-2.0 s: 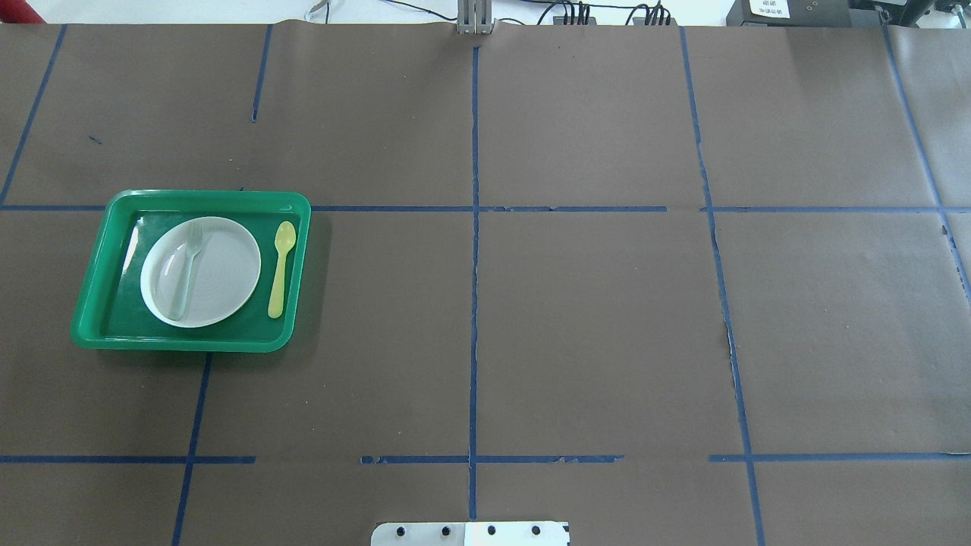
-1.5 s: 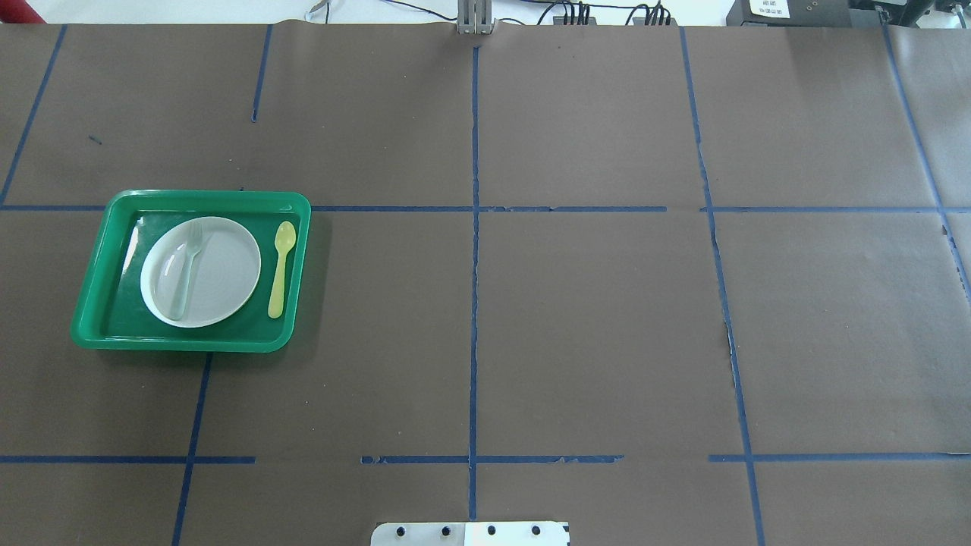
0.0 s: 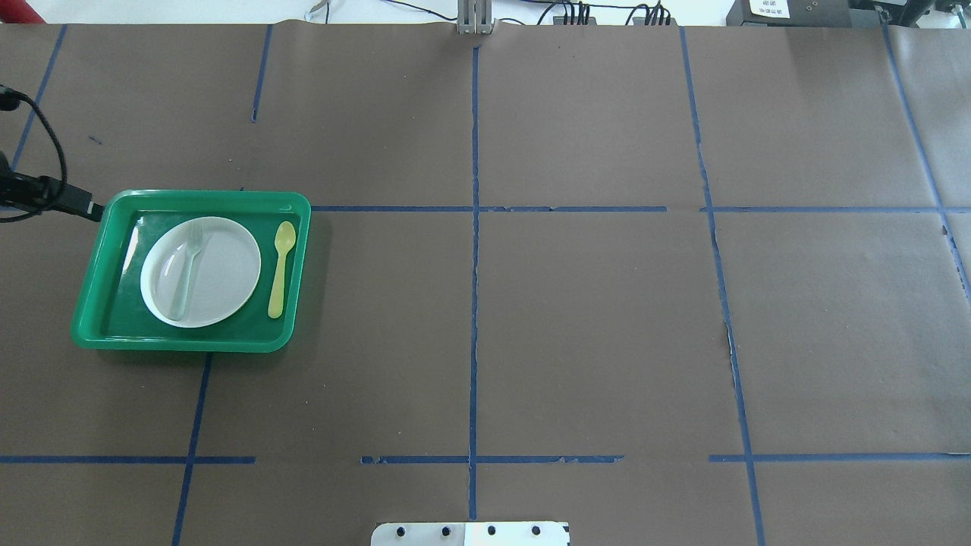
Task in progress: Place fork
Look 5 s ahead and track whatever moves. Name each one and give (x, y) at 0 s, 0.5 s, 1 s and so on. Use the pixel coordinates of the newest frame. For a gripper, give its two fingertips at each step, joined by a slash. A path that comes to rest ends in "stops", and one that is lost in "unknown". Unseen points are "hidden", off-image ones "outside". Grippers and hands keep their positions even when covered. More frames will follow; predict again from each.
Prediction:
pale green plastic fork: (187, 271) (187, 271) (187, 271) (187, 271) (187, 271) (187, 271) (185, 269) (180, 259) (154, 255) (118, 256) (123, 251)
robot's left gripper: (45, 209)/(101, 217) (128, 236)/(176, 244) (150, 249)/(200, 257) (167, 259)/(217, 266) (173, 261)/(215, 267) (177, 264)/(208, 268) (187, 264)/(198, 266) (187, 262)/(195, 263) (133, 243)/(141, 244) (106, 251)/(114, 252) (121, 245)/(129, 245)

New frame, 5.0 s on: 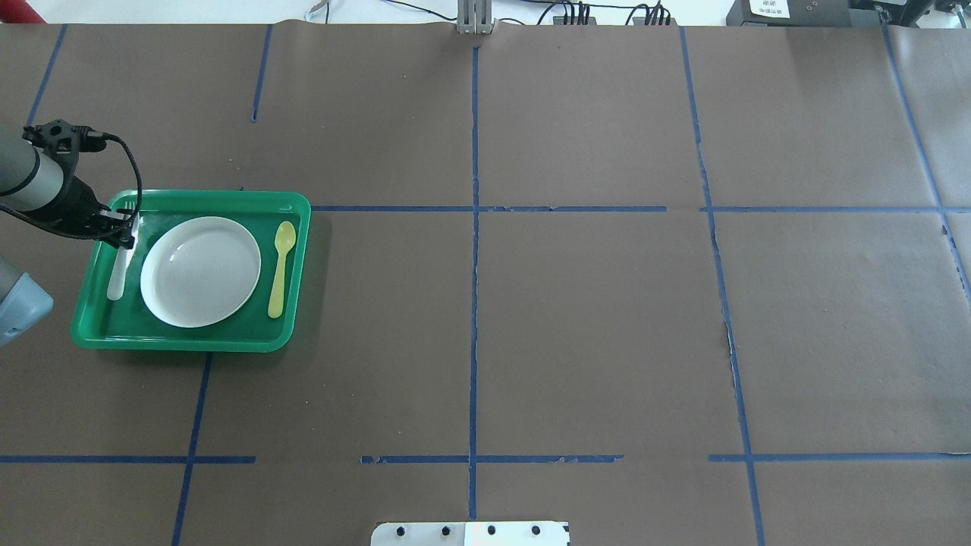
robot's left gripper: (121, 245)/(129, 245) (121, 248)/(129, 248) (121, 248)/(129, 248) (117, 244)/(139, 245) (98, 234)/(126, 235) outside/(10, 207) outside outside outside outside outside

